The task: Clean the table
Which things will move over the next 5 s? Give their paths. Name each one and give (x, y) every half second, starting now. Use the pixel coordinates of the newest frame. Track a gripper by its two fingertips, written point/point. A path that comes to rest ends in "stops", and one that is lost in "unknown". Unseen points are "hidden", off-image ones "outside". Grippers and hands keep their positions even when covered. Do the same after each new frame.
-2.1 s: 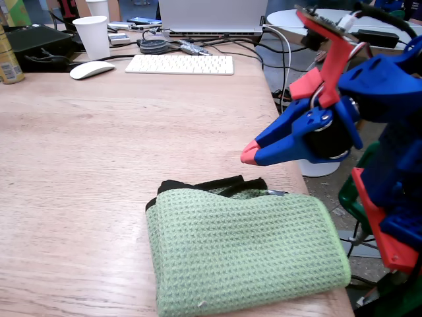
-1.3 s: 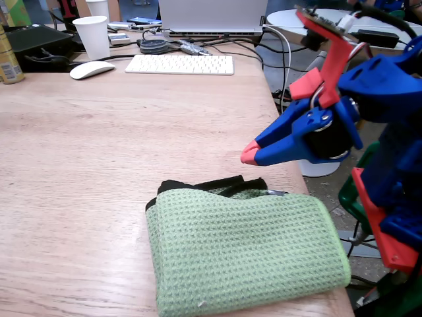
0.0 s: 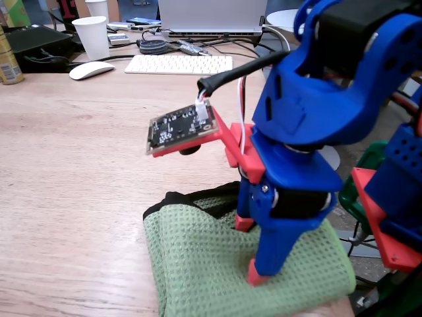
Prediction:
green folded cloth: (243, 254) (254, 188) (255, 126) (213, 79) (178, 127) (176, 209) (204, 134) (187, 82) (102, 66) (76, 173) (89, 195)
blue gripper with red tips: (252, 283)/(241, 230) (259, 204)/(255, 175) (257, 128)/(259, 120) (220, 67)/(224, 61) (187, 113)/(191, 104) (182, 209)/(183, 193) (208, 137)/(209, 128) (195, 78)/(197, 72) (123, 40)/(131, 29) (97, 161)/(90, 145) (106, 193)/(95, 179)

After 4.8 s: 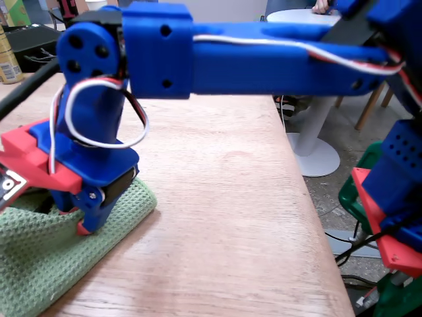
green folded cloth: (61, 236) (132, 132) (180, 73) (222, 26) (233, 91) (236, 183) (238, 240) stops
blue gripper with red tips: (80, 233)/(66, 215) (145, 133)/(140, 123) (191, 70)/(189, 64) (232, 17)/(233, 12) (248, 81)/(248, 71) (259, 175)/(256, 158) (261, 205)/(259, 186) (251, 138)/(255, 127) (252, 144)/(255, 135) (254, 149)/(256, 143) (256, 154)/(257, 149)

